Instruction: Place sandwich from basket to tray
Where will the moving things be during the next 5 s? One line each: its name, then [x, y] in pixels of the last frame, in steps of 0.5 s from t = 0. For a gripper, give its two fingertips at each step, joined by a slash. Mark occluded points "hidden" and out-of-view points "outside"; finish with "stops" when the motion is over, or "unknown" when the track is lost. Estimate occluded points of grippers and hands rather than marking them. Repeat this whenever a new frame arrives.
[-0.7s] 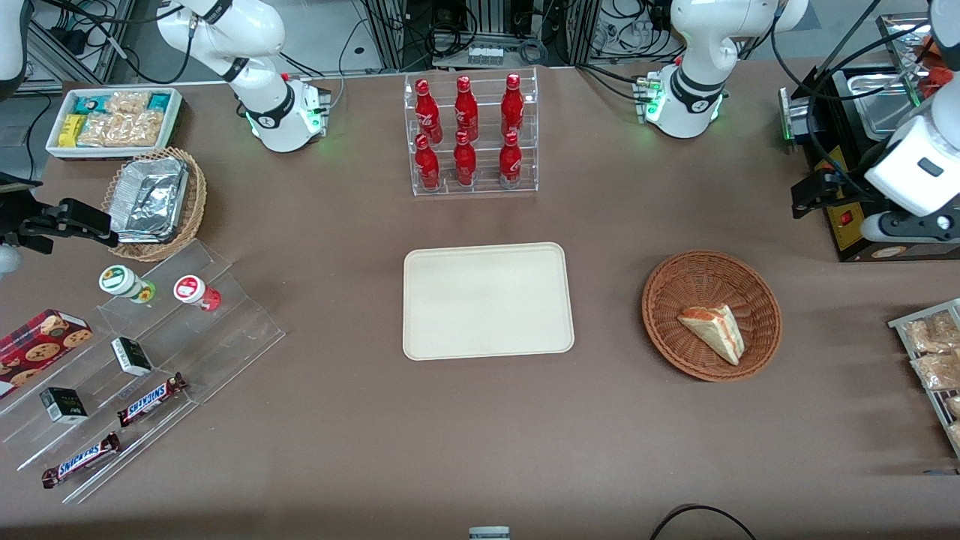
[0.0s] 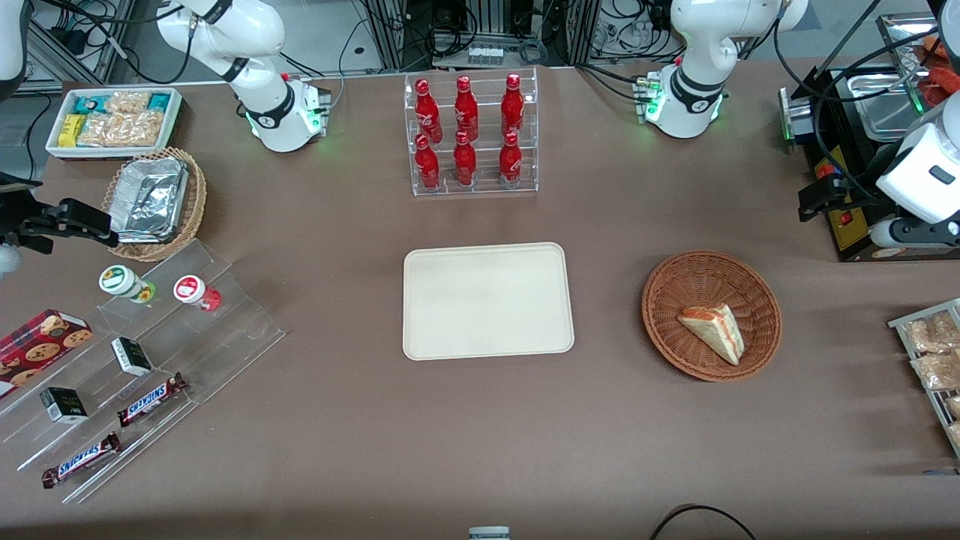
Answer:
wedge sandwich: [714, 330] [714, 330] [714, 330] [714, 330] [714, 330] [714, 330] [714, 330] [714, 330] [717, 329] [722, 317] [687, 292]
gripper: [803, 216]/[867, 215] [776, 253]/[832, 244] [751, 277]/[798, 259] [738, 294]/[776, 269] [717, 308]/[751, 283] [710, 320]/[743, 295] [707, 326]/[739, 302] [704, 330]/[735, 307] [711, 328]/[723, 318] [729, 310]/[736, 306] [690, 281]/[698, 278]

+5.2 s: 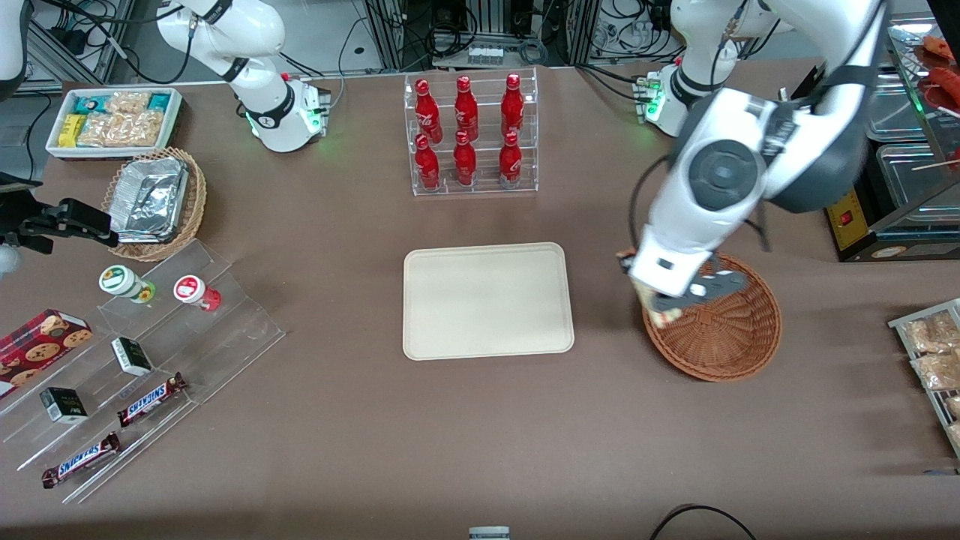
wedge sandwich: [654, 289] [579, 289] [514, 287] [498, 290] [484, 293] stops
gripper: [650, 271]/[658, 268] [558, 257]/[565, 256] [507, 262]/[514, 261] [496, 264]/[503, 264] [482, 273]/[488, 274] [477, 279]/[486, 279] [465, 283]/[501, 283] [517, 291]/[565, 275] [626, 289]/[675, 264] [720, 265]/[774, 242] [766, 245]/[822, 225]

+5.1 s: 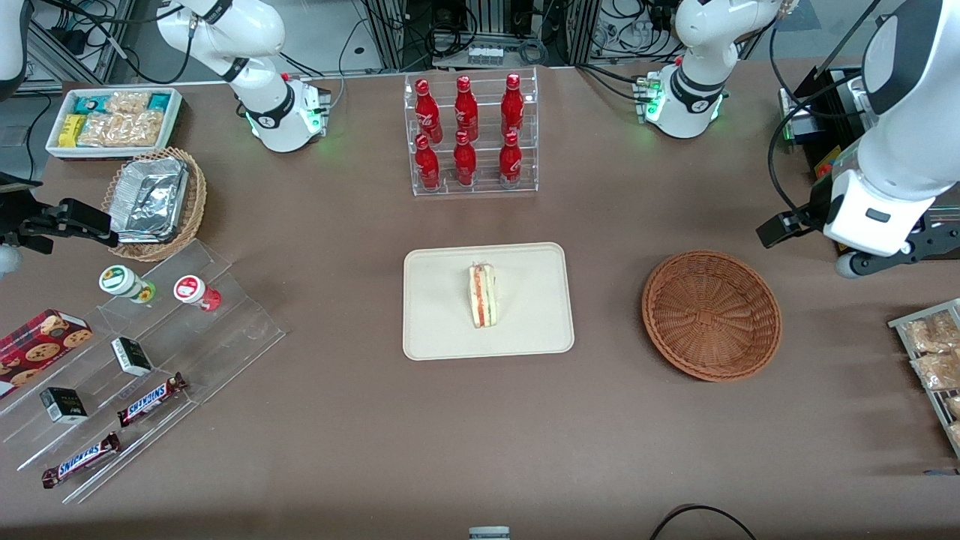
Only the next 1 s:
gripper: [768, 241]/[824, 221] [790, 220]/[849, 206] [815, 194]/[877, 184]

